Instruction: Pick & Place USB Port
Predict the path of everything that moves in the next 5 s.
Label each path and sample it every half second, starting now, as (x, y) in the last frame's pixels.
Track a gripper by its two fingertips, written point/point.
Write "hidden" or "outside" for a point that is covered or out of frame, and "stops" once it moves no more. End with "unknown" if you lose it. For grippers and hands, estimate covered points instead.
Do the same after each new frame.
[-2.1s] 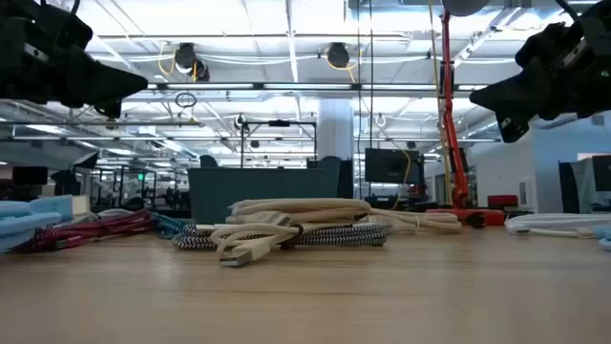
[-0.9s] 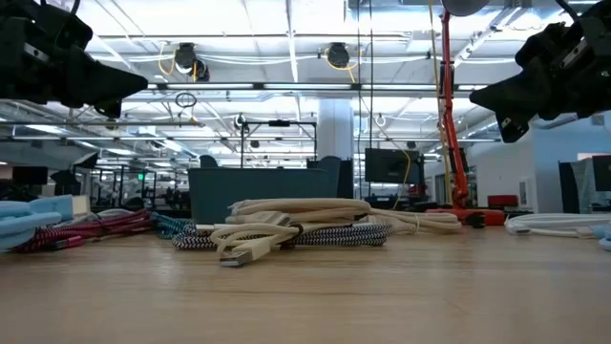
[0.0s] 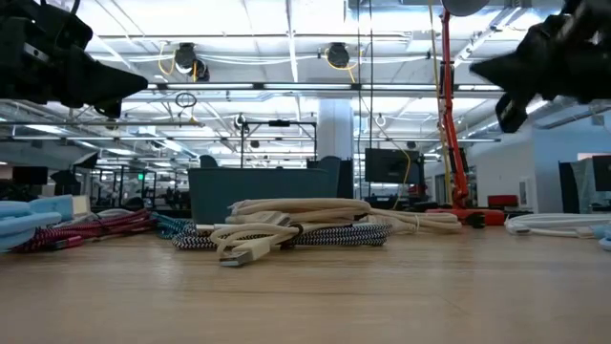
robot's left gripper: (149, 86)/(147, 85) (149, 86)/(147, 85) (151, 36)/(149, 34) outside outside outside outside outside outside outside outside
robot's right gripper: (472, 88)/(472, 88) (506, 1)/(506, 1) (502, 14)/(502, 14) (494, 35)/(494, 35) (473, 15)/(471, 21) (418, 93)/(427, 103) (442, 181)/(457, 184) (444, 203)/(465, 204) (423, 184)/(443, 189) (427, 190)/(448, 192) (433, 225)/(464, 223)

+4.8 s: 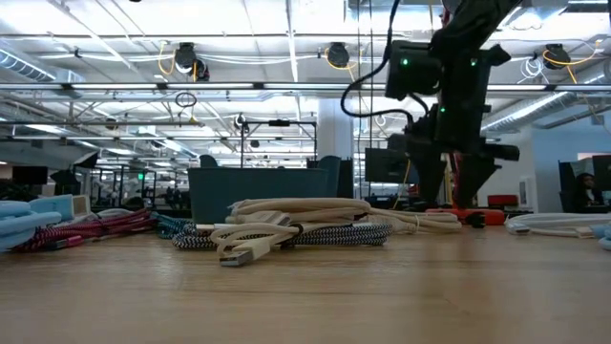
white coiled USB cable: (563, 225) (563, 225) (563, 225) (563, 225) (563, 225) (563, 224) (562, 222) (555, 220) (457, 187) (379, 97) (351, 35)
beige coiled cable: (411, 222) (411, 222) (411, 222) (411, 222) (411, 222) (411, 222) (411, 222) (411, 222) (386, 220) (374, 220) (374, 220)
robot's left gripper: outside outside outside outside outside outside outside outside outside outside (250, 28)/(252, 26)
robot's right gripper: (431, 215)/(461, 215) (433, 235)/(462, 232) (421, 198)/(444, 202) (551, 171)/(560, 162) (567, 201)/(571, 187) (571, 229)/(579, 211) (578, 249)/(587, 235) (588, 248)/(590, 246) (468, 196)/(470, 197) (396, 107)/(396, 107) (381, 36)/(381, 36)

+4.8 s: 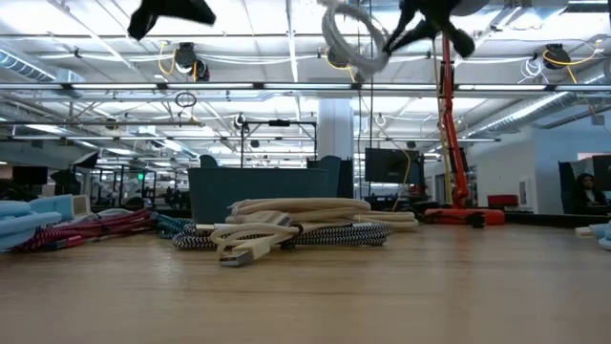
white coiled USB cable: (354, 37) (346, 33) (347, 22) (355, 7) (351, 2) (319, 3) (282, 5) hidden hidden (258, 45) (279, 61)
robot's left gripper: (219, 28)/(220, 25) outside outside (338, 10)/outside outside outside (255, 7)/(257, 4) (268, 31)/(269, 27) outside (231, 53)/(233, 50) (259, 56)/(261, 53)
robot's right gripper: (383, 54)/(383, 54) (372, 44)/(372, 44) (372, 30)/(372, 30) (378, 8)/(378, 9) (376, 1)/(376, 1) outside outside outside/(380, 11) (337, 12)/(351, 48) (343, 32)/(360, 61) (326, 48)/(351, 66)

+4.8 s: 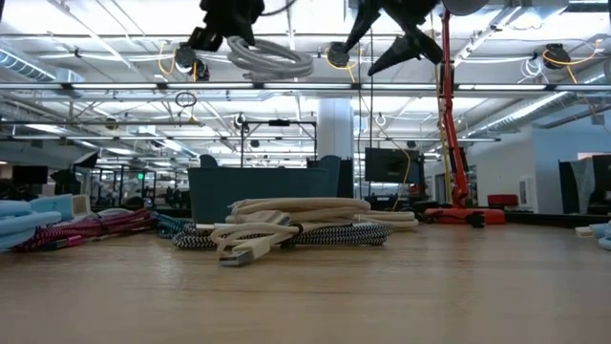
white coiled USB cable: (270, 60) (291, 63) (313, 65) (327, 76) (325, 90) (324, 89) (327, 92) (336, 98) (329, 107) (301, 75) (297, 102)
robot's left gripper: (249, 52)/(252, 49) (284, 66)/(285, 63) (300, 53)/(302, 49) (305, 67)/(307, 64) (301, 80)/(303, 77) (300, 79)/(303, 76) (293, 73)/(297, 68) (219, 59)/(225, 54) (229, 36)/(229, 36) (221, 61)/(223, 60) (183, 20)/(184, 19)
robot's right gripper: (341, 57)/(363, 78) (331, 62)/(360, 74) (335, 76)/(363, 85) (339, 103)/(369, 107) (346, 110)/(369, 110) (343, 109)/(363, 109) (347, 107)/(352, 108) (362, 114)/(368, 114) (352, 132)/(357, 133) (319, 106)/(323, 108) (303, 149)/(308, 150)

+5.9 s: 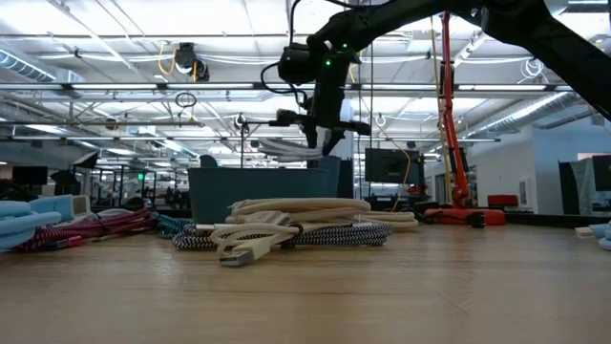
robot's left gripper: outside outside outside outside outside outside outside outside outside (260, 63)/(263, 61) (166, 111)/(169, 111)
robot's right gripper: (315, 168)/(321, 169) (318, 168)/(323, 169) (319, 188)/(330, 189) (303, 171)/(306, 172) (298, 171)/(298, 171) (297, 192)/(297, 192) (294, 190)/(294, 190) (284, 97)/(284, 97) outside outside outside

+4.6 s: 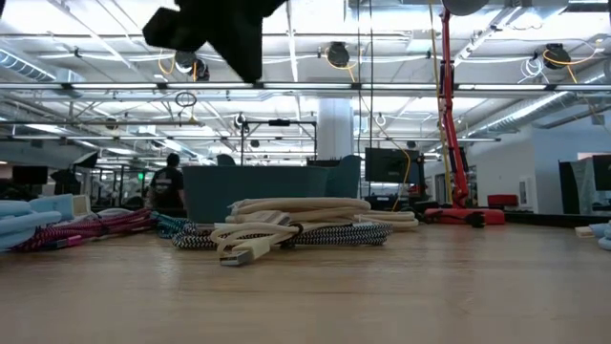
green coiled cable: hidden hidden hidden hidden hidden hidden hidden (169, 109) (202, 131) (236, 154) (256, 167)
robot's left gripper: (257, 83)/(260, 81) (149, 117)/(152, 118) (88, 153)/(92, 153) (59, 172)/(84, 171) (28, 205)/(53, 206) (29, 224)/(48, 224) (54, 179)/(54, 179) (199, 100)/(199, 100) (253, 131)/(253, 131) (267, 145)/(267, 145) (270, 165)/(270, 165)

